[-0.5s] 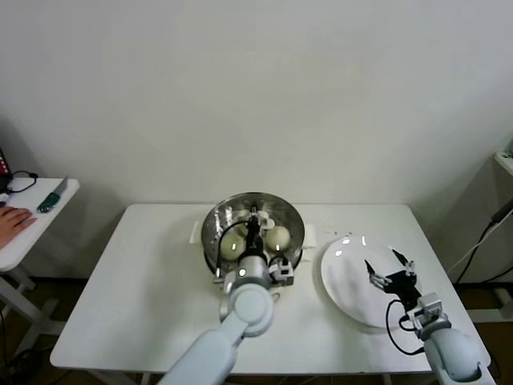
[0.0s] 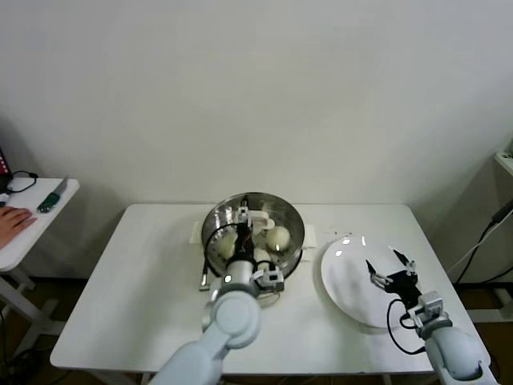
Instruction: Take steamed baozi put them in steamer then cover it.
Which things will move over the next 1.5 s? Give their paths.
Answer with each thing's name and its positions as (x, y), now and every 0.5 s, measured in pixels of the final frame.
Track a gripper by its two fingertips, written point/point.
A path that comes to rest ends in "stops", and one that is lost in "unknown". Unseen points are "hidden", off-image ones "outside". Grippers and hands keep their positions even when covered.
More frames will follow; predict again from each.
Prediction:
robot's left gripper: (246, 199)/(249, 216) (223, 202)/(233, 226) (150, 225)/(179, 242) (131, 243)/(167, 249)

